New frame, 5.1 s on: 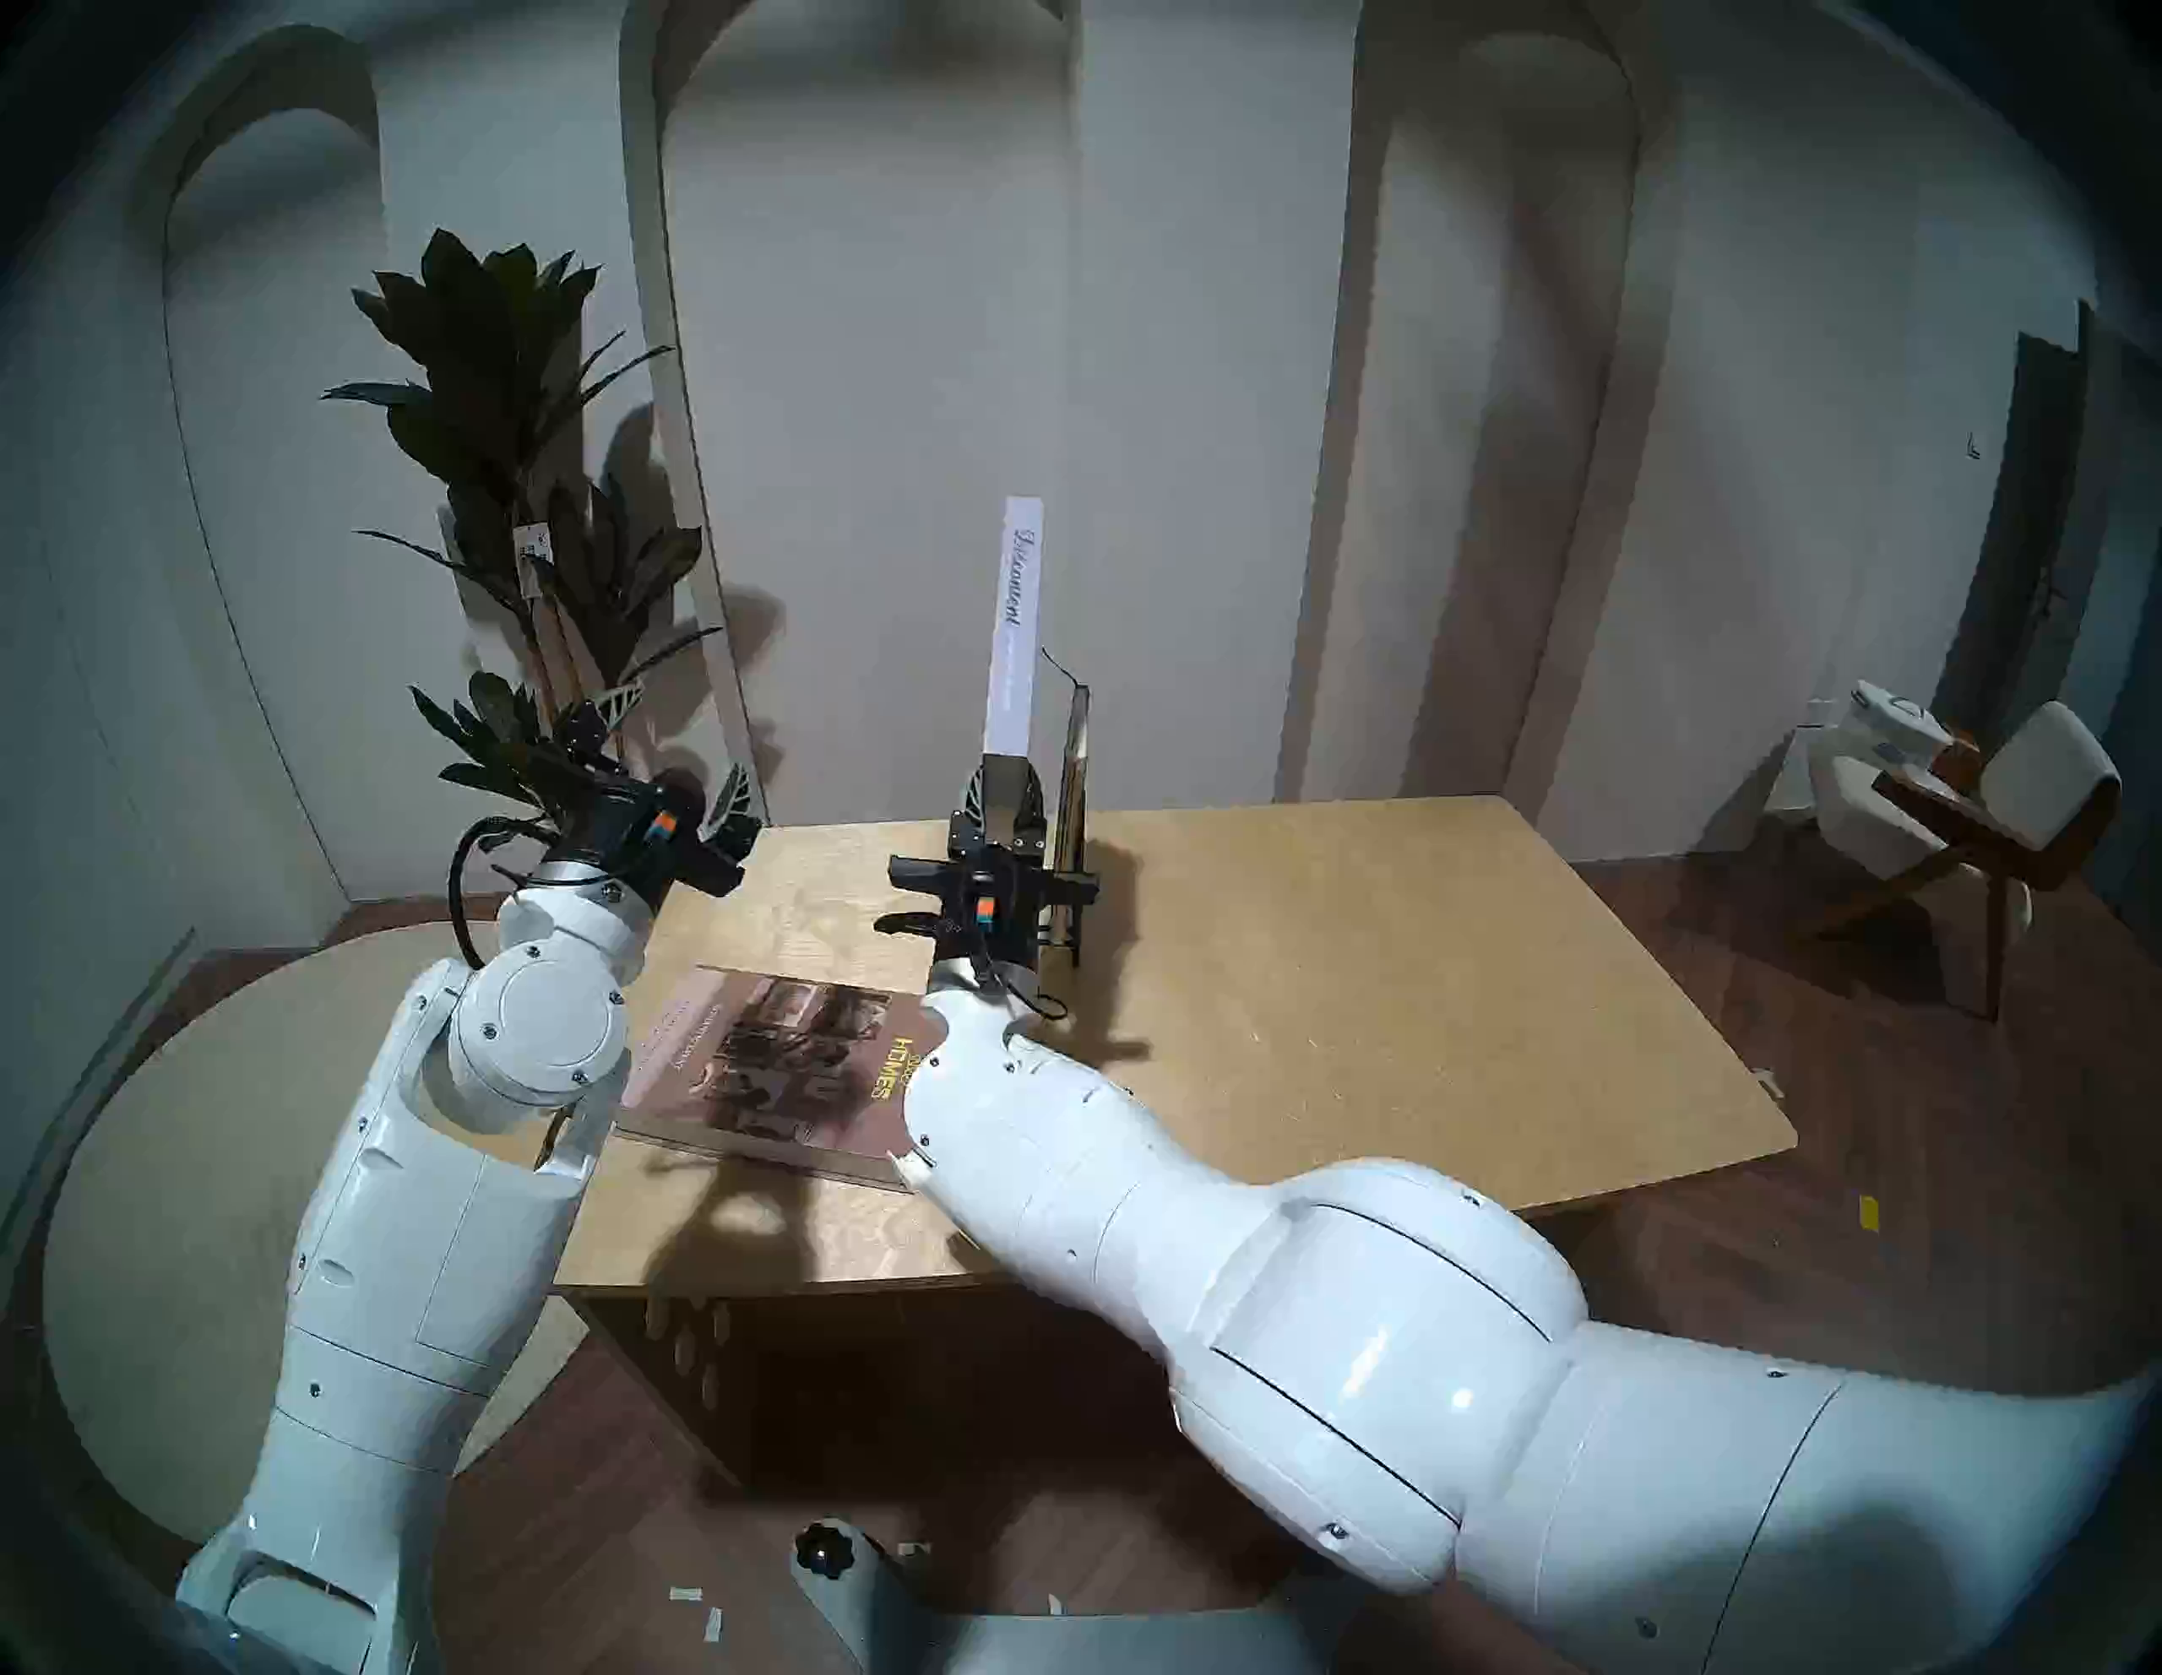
lavender book: [1010, 675] [979, 661] [912, 661] [898, 721] [903, 806] [845, 838] [768, 878] [781, 935] [815, 941] [835, 929] [853, 954]
robot's left gripper: [648, 693]/[738, 761] [582, 662]/[674, 731] [345, 551]/[444, 622] [400, 573]/[496, 648] [433, 593]/[526, 668] stops
robot's right gripper: [1019, 762]/[990, 758] [976, 743]/[945, 743] [954, 747]/[923, 753] [949, 791]/[924, 807] [989, 858]/[972, 879] [940, 862]/[925, 884] [875, 907]/[861, 932] [903, 963]/[894, 987] [937, 958]/[929, 982] [947, 939]/[943, 964] [938, 956]/[937, 984]

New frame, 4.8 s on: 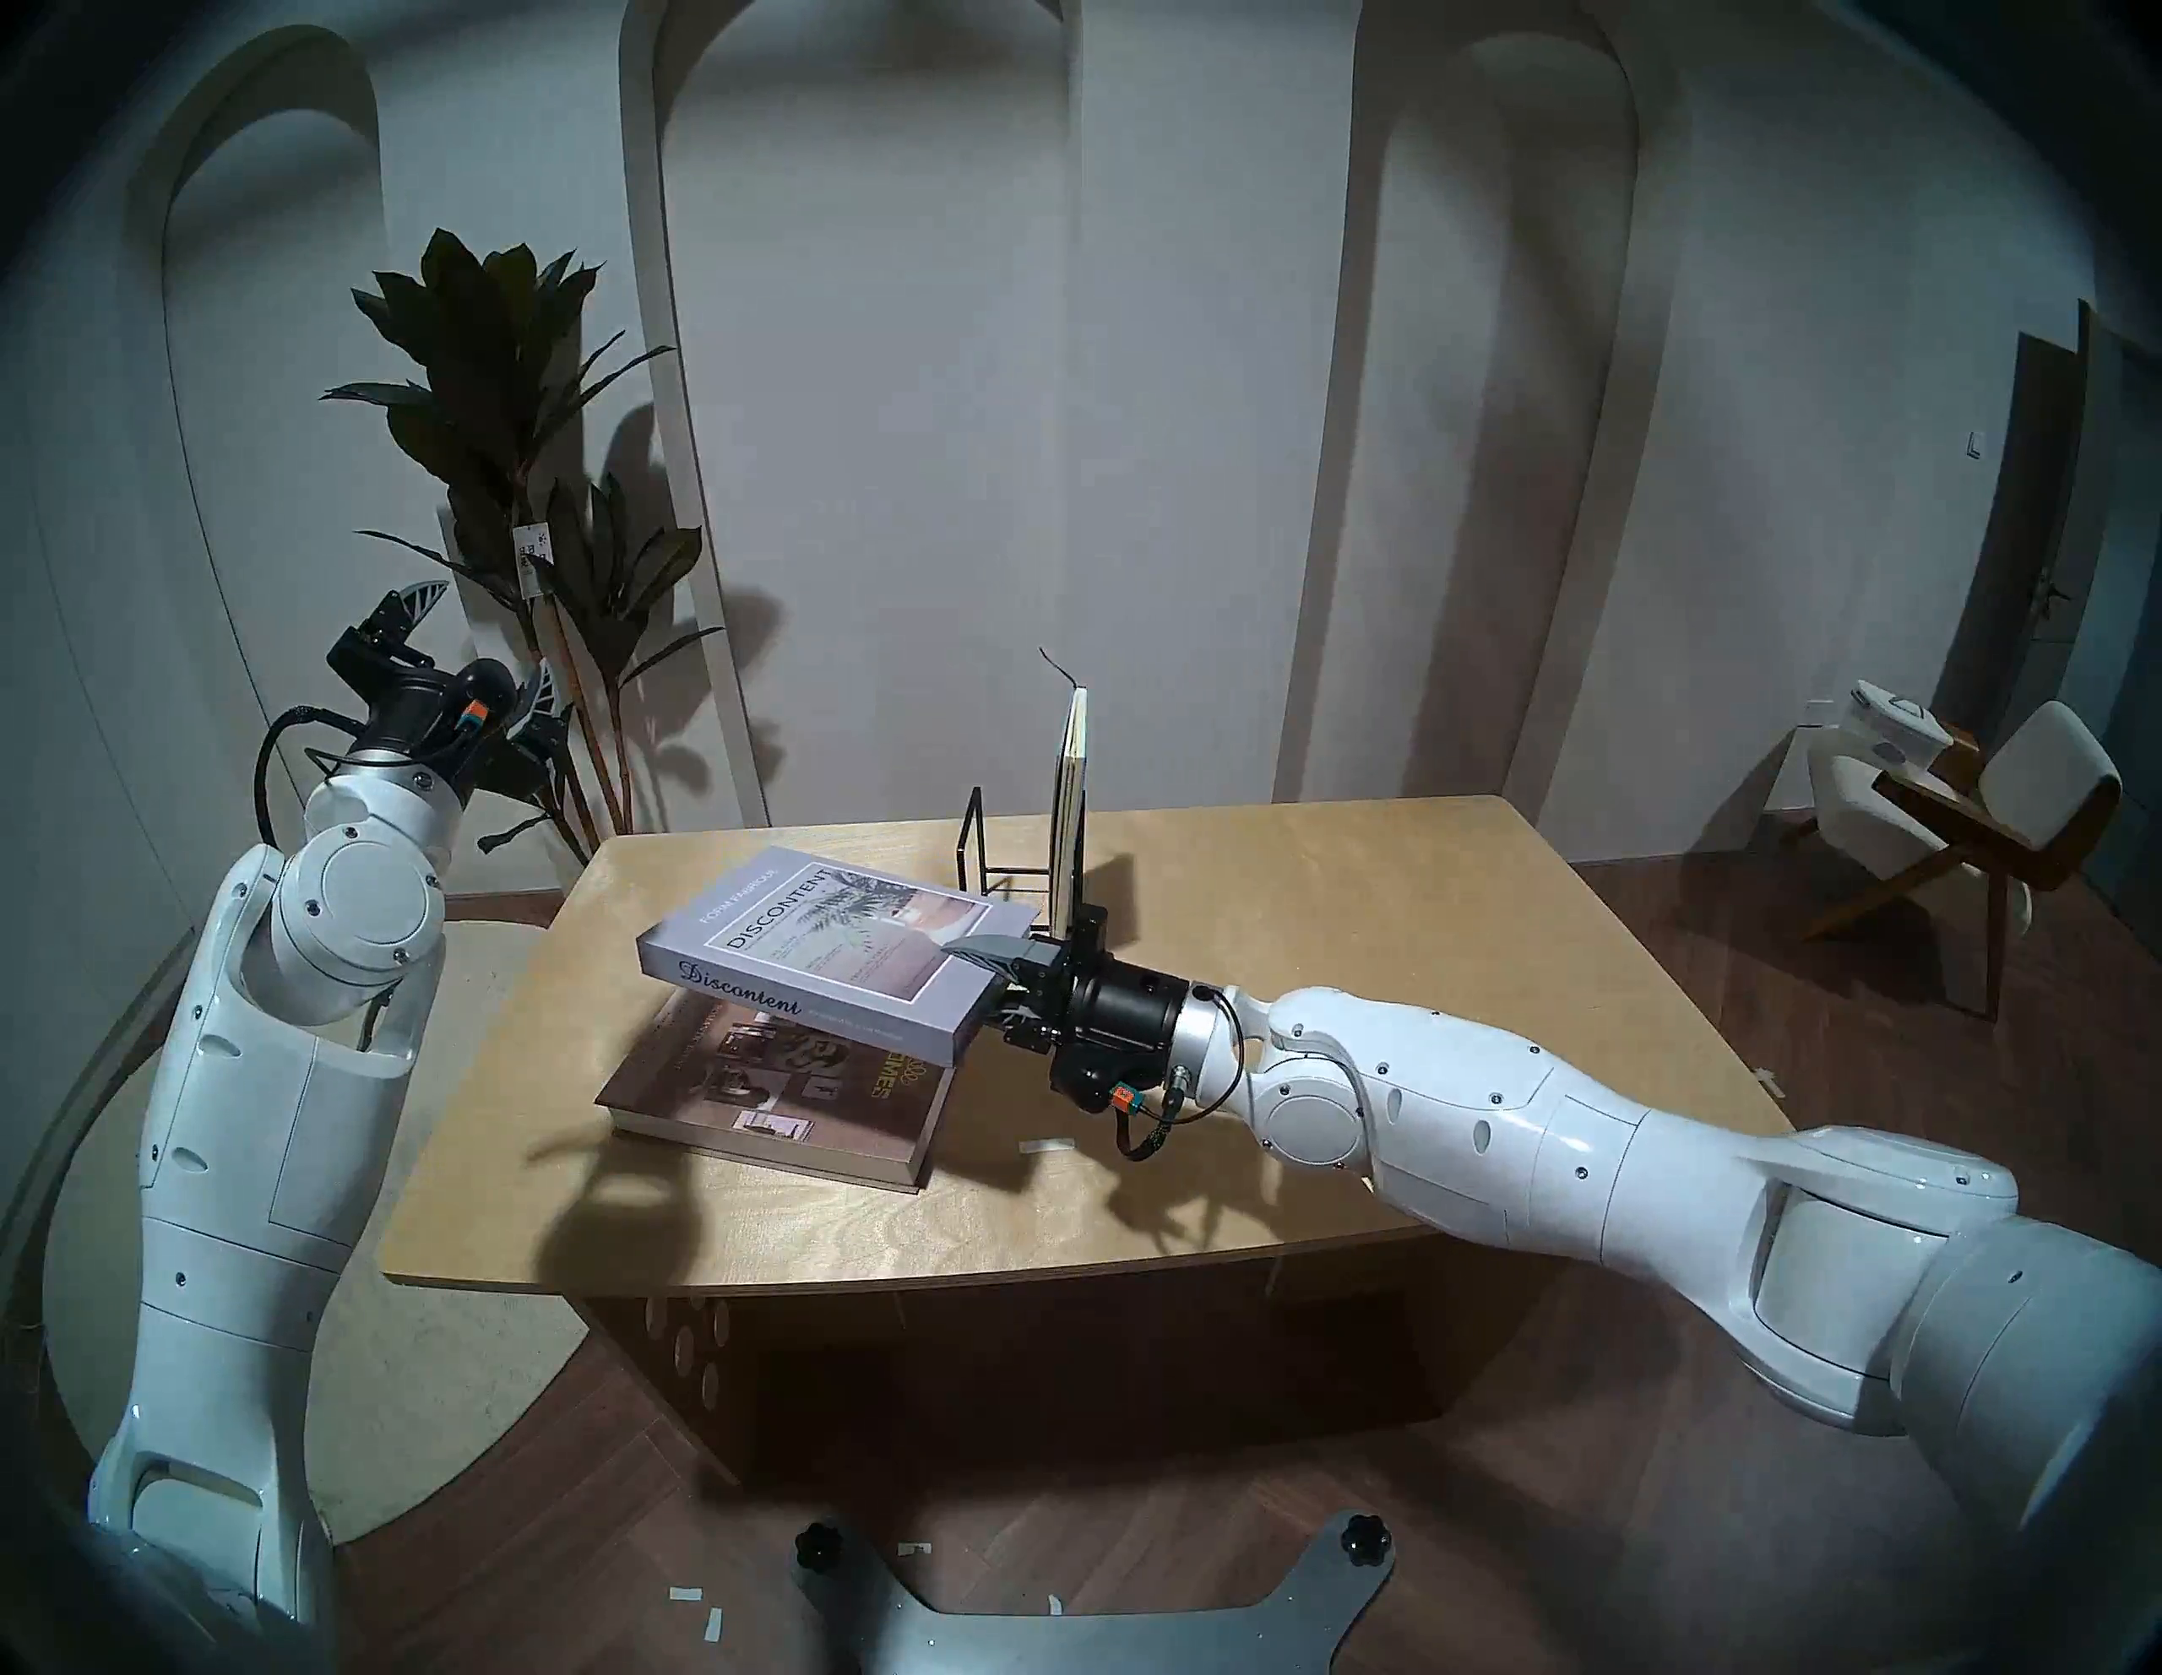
lavender book: [838, 949] [875, 962] [858, 973] [829, 1011] [816, 1041] [824, 1056] [834, 1030] [804, 1037] [798, 1037] [805, 1049] [828, 1066]
robot's right gripper: [941, 952]/[939, 979] [950, 958]/[950, 985] [934, 965]/[937, 992] [879, 991]/[884, 1018] [889, 1032]/[894, 1061] [897, 1070]/[904, 1095] [917, 1044]/[924, 1068] [887, 1047]/[895, 1069] [881, 1056]/[890, 1078] [859, 1024]/[883, 1086] [890, 1040]/[925, 1118]

